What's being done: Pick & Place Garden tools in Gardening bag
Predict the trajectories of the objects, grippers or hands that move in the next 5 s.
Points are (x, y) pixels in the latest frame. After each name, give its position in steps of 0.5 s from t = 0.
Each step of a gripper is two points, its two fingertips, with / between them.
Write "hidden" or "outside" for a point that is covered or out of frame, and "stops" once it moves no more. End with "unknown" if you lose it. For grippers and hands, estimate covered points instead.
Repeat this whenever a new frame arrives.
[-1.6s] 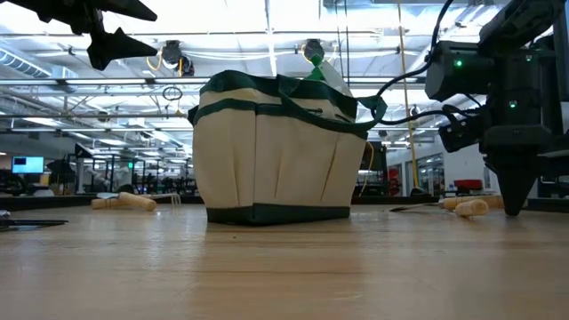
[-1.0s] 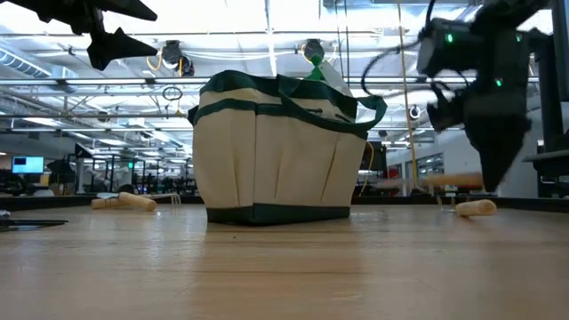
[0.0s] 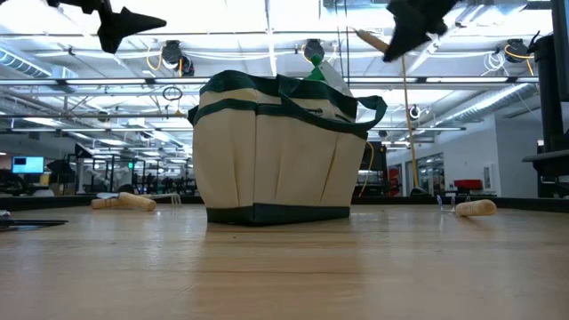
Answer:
narrow trowel with wooden handle: (368, 38) hidden hidden hidden (274, 1) hidden hidden hidden hidden hidden (276, 8)
robot's left gripper: (167, 22)/outside (185, 25)/outside (202, 0)/outside outside outside outside outside (299, 3)/outside (295, 7)/outside outside (288, 20)/(291, 10)
robot's right gripper: (385, 60)/(388, 60) (358, 14)/(361, 12) outside outside (317, 6)/outside outside outside (291, 2)/outside outside outside (303, 9)/outside

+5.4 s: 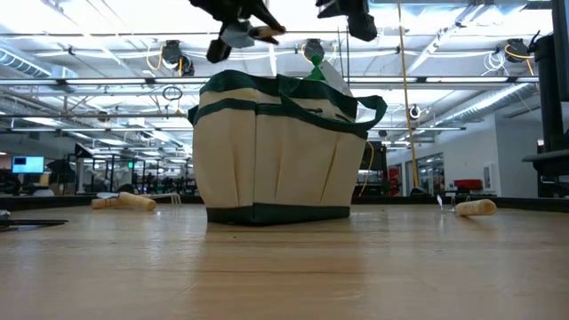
narrow trowel with wooden handle: (250, 34) (253, 30) (256, 9) (255, 2) (273, 9) (284, 34) (278, 58) (271, 60) hidden hidden hidden
robot's left gripper: (277, 42)/(281, 34) (271, 27)/(275, 21) outside outside outside (297, 15)/(304, 9) (283, 41)/(291, 36) (282, 48)/(290, 44) (287, 75)/(295, 70) (285, 88)/(299, 81) (285, 90)/(303, 81)
robot's right gripper: (319, 15)/(318, 5) (348, 14)/(350, 7) (368, 6)/(372, 3) (380, 6)/(383, 8) (385, 9)/(385, 16) (387, 11)/(386, 18) (389, 17)/(388, 24) stops

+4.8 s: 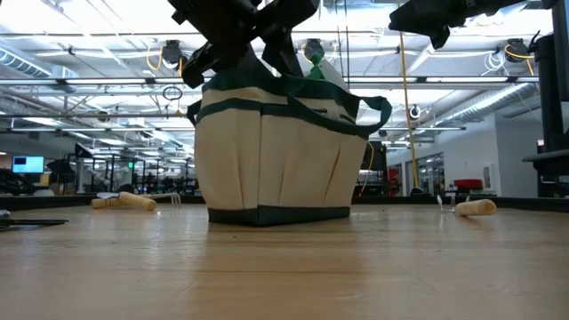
robot's left gripper: (285, 90)/(303, 81) (281, 57)/(298, 45) outside outside (210, 40)/(218, 39) (180, 84)/(179, 86) (174, 98)/(169, 99) (173, 105)/(166, 104) (150, 142)/(139, 142) (140, 176)/(127, 179) (151, 181)/(139, 184)

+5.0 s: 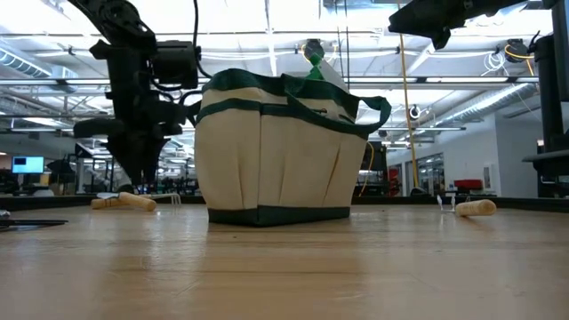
wide trowel with wooden handle: (129, 200) (129, 200) (129, 200) (121, 200) (124, 183) (148, 140) (172, 98) (189, 71) (194, 70) (212, 60) (240, 41)
hand rake with wooden handle: (133, 201) (133, 201) (133, 201) (126, 201) (118, 201) stops
robot's left gripper: (151, 181)/(139, 184) (158, 191)/(146, 194) (156, 198)/(142, 201) (154, 211)/(140, 214) (148, 213)/(142, 214) (166, 166)/(162, 168) (204, 80)/(204, 83) (213, 44)/(217, 46) (199, 46)/(204, 46) (201, 40)/(206, 40) (236, 15)/(241, 11)

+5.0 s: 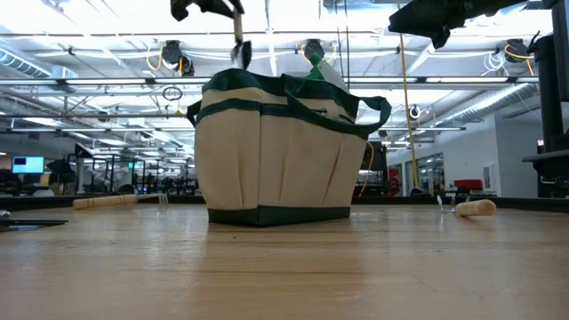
wide trowel with wooden handle: (240, 41) (254, 16) (275, 15) (275, 46) (268, 61) (276, 78) (278, 82) (278, 83) hidden hidden hidden
robot's left gripper: (236, 15)/(241, 11) outside outside (274, 16)/(281, 10) (274, 37)/(281, 32) (281, 56)/(289, 51) (285, 63)/(293, 59) (280, 67)/(299, 55) (276, 68)/(305, 50) (239, 38)/(261, 30) (180, 84)/(200, 86)

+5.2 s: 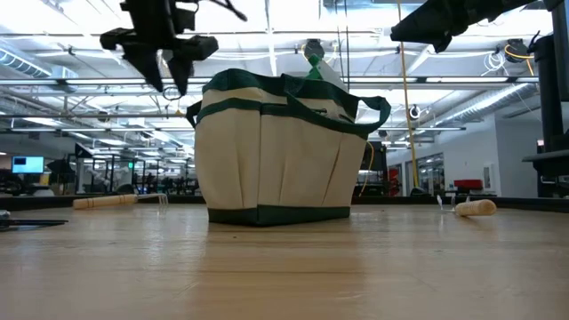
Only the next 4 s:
hand rake with wooden handle: (118, 201) (118, 201) (118, 201) (118, 201) (118, 201) (118, 201) (119, 201) (129, 189) (152, 120)
robot's left gripper: (160, 91)/(181, 94) (122, 114)/(144, 122) (91, 148)/(110, 160) (96, 157)/(110, 168) (99, 176)/(112, 183) (82, 199)/(95, 206) (83, 211)/(91, 214) (95, 201)/(99, 202) (143, 128)/(148, 125)
robot's right gripper: (391, 32)/(391, 37) (391, 32)/(390, 37) (391, 32)/(391, 37) (391, 32)/(391, 37) (391, 32)/(391, 37) (391, 32)/(390, 37) (391, 32)/(390, 37) (389, 26)/(389, 32) outside

